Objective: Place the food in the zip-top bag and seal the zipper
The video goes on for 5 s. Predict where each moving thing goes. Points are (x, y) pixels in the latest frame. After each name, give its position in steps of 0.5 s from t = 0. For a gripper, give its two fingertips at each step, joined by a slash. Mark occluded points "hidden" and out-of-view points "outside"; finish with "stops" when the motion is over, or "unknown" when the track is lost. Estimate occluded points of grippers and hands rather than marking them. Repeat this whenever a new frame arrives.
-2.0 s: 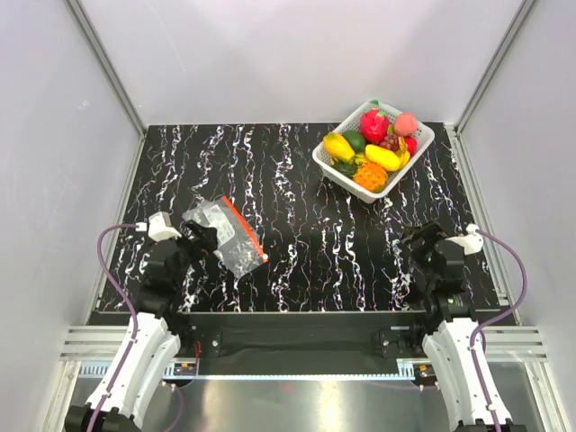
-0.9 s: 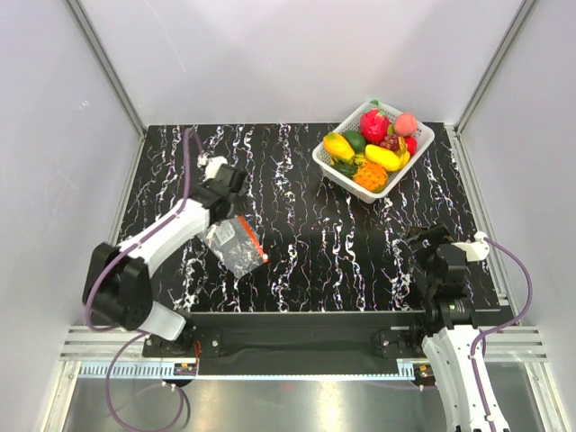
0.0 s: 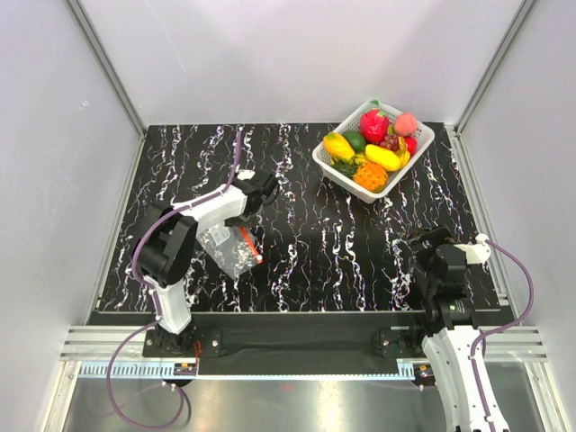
clear zip-top bag with orange zipper: (226, 239) (245, 245) (281, 238) (282, 238) (278, 239) (276, 239) (276, 239) (277, 241) (278, 245) stops
robot's left gripper: (230, 225)/(241, 225) (248, 226)/(248, 226) (278, 231)/(279, 232) (282, 233)/(282, 233) (280, 235)/(280, 236) (280, 236)/(280, 236) (280, 236)/(281, 236) (280, 236)/(281, 236) (282, 237)/(282, 237) (284, 238)/(285, 238) (277, 235)/(289, 241)
robot's right gripper: (415, 229)/(431, 251) (396, 226)/(416, 242) (355, 228)/(369, 232) (313, 218)/(324, 220) (298, 205)/(309, 208) (298, 208)/(307, 210) (295, 207)/(304, 210) (296, 208)/(302, 210) (291, 211)/(298, 213) (287, 218)/(293, 219) (289, 221)/(289, 221)

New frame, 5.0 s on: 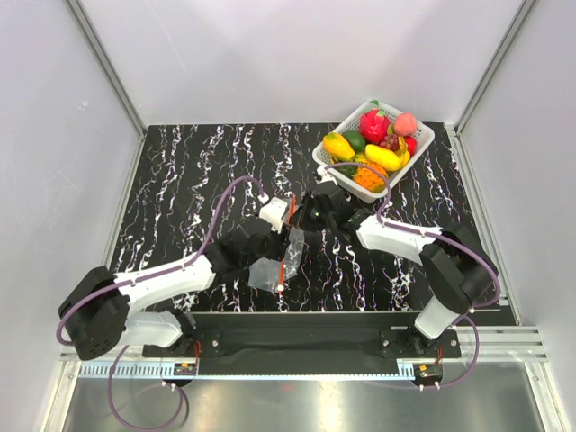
clear zip-top bag with orange zipper: (277, 247) (287, 244) (288, 245) (289, 243) (290, 241) (292, 240) (292, 240) (292, 241) (282, 242) (263, 232) (247, 223)
robot's left gripper: (276, 235)/(289, 241) (272, 227)/(286, 232) (273, 228)/(286, 232) (272, 226)/(287, 231) (273, 227)/(288, 231) (271, 220)/(288, 225) (272, 224)/(287, 228) (275, 225)/(283, 227) (273, 222)/(273, 222) (268, 211)/(268, 211) (253, 197)/(253, 197)
robot's right gripper: (290, 221)/(290, 221) (291, 217)/(291, 217) (292, 219)/(292, 219) (289, 217)/(289, 217) (288, 215)/(288, 215) (288, 215)/(288, 215) (288, 215)/(288, 215) (288, 216)/(288, 216) (291, 219)/(291, 219) (285, 220)/(291, 221) (257, 209)/(257, 209)

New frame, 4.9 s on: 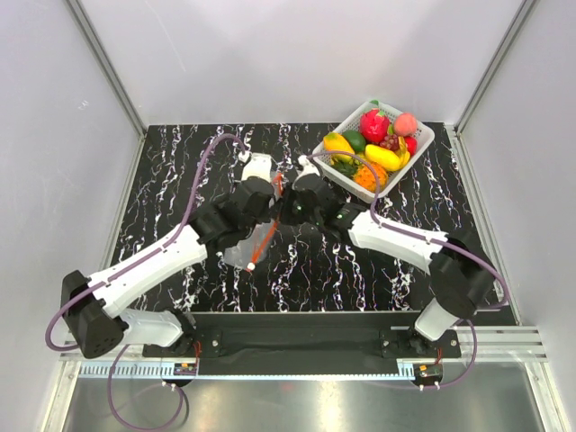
clear zip-top bag with orange zipper: (253, 225) (235, 222) (257, 237) (262, 233) (263, 229) (263, 228) (265, 229) (263, 228) (267, 230) (274, 231) (278, 232)
robot's left gripper: (261, 202)/(261, 202) (243, 198)/(243, 198) (261, 215)/(261, 215) (262, 208)/(262, 208) (276, 208)/(276, 208) (283, 209)/(283, 209) (289, 211)/(289, 211) (296, 206)/(296, 206) (295, 208)/(295, 208) (291, 205)/(291, 205) (285, 204)/(285, 204)
robot's right gripper: (267, 213)/(267, 213) (250, 215)/(250, 215) (288, 240)/(288, 240) (294, 231)/(294, 231) (299, 228)/(314, 230) (301, 227)/(301, 227) (285, 225)/(285, 225) (275, 225)/(275, 225) (274, 225)/(289, 232) (279, 221)/(299, 231) (282, 213)/(301, 222)

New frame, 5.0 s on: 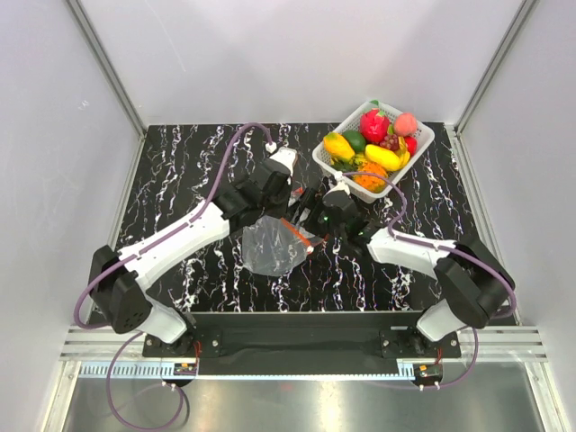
clear zip-top bag with orange zipper: (278, 232) (263, 226) (265, 223) (266, 222) (266, 222) (265, 219) (267, 217) (269, 217) (273, 219) (278, 224) (275, 217)
yellow-green mango: (338, 147) (338, 147) (338, 147) (338, 147) (336, 145) (338, 141) (327, 178) (312, 218) (299, 221) (282, 227) (268, 226)
robot's left gripper: (285, 204)/(285, 204) (281, 204)/(281, 204) (285, 200)/(285, 200) (286, 200)/(286, 200) (288, 200)/(288, 200) (287, 198)/(287, 198) (288, 195)/(288, 195) (286, 196)/(286, 196) (292, 196)/(292, 196) (298, 203)/(298, 203) (287, 193)/(287, 193)
robot's right gripper: (282, 213)/(301, 222) (299, 202)/(317, 211) (338, 156)/(364, 166) (335, 154)/(362, 148) (334, 157)/(353, 147) (339, 149)/(355, 143) (326, 201)/(339, 199) (310, 230)/(321, 231) (296, 229)/(307, 234) (289, 219)/(305, 230) (316, 196)/(335, 203)

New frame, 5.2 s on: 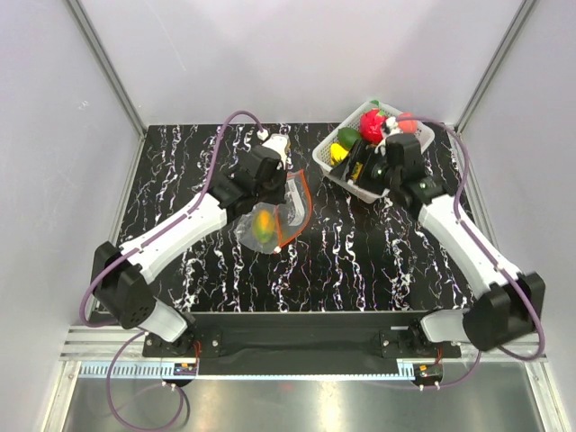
dark green avocado: (350, 139) (350, 139) (350, 140) (349, 147) (348, 159) (327, 208) (306, 214) (301, 215) (289, 216) stops
robot's right gripper: (332, 173)/(354, 182) (336, 147)/(362, 147) (338, 142)/(363, 137) (342, 143)/(361, 139) (345, 151)/(365, 149) (320, 209)/(333, 209) (300, 214)/(312, 216) (291, 211)/(307, 217) (308, 201)/(326, 205) (371, 151)/(391, 159) (400, 145)/(411, 148)

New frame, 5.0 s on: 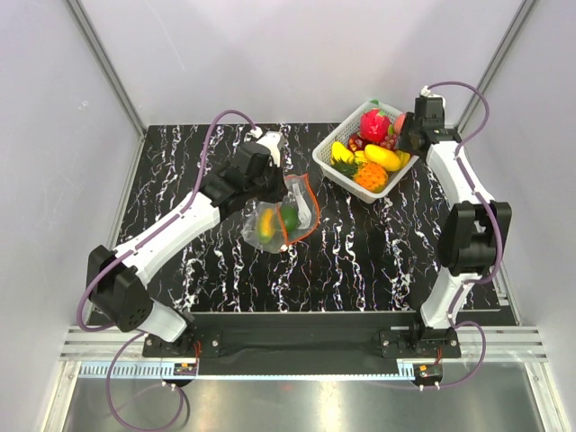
clear zip-top bag with orange zipper: (281, 214) (281, 214) (283, 214) (283, 214) (284, 214) (282, 214) (281, 215) (282, 216) (285, 216) (296, 220) (313, 226)
yellow-green mango: (265, 225) (265, 225) (267, 225) (268, 224) (269, 224) (267, 224) (266, 224) (268, 225) (272, 228) (284, 238) (303, 254)
dark green avocado: (287, 219) (287, 219) (289, 219) (290, 219) (291, 220) (288, 219) (287, 219) (289, 221) (293, 223) (303, 231) (318, 243)
pink peach: (405, 124) hidden (405, 124) (405, 125) (405, 125) (395, 134) (360, 167) (319, 208) (303, 207) (302, 211) (302, 225)
robot's left gripper: (287, 191)/(287, 191) (288, 190)/(288, 190) (289, 191)/(289, 191) (291, 190)/(291, 190) (292, 191)/(292, 191) (292, 191)/(292, 191) (289, 192)/(289, 192) (291, 194)/(291, 194) (294, 191)/(294, 191) (303, 195)/(303, 195) (301, 192)/(301, 192)
robot's right gripper: (400, 145)/(411, 148) (382, 133)/(408, 137) (397, 110)/(423, 118) (399, 120)/(422, 129) (397, 123)/(415, 130) (402, 121)/(421, 129) (344, 178)/(361, 180) (313, 210)/(329, 209) (293, 211)/(310, 212) (292, 204)/(309, 207) (300, 203)/(321, 207)

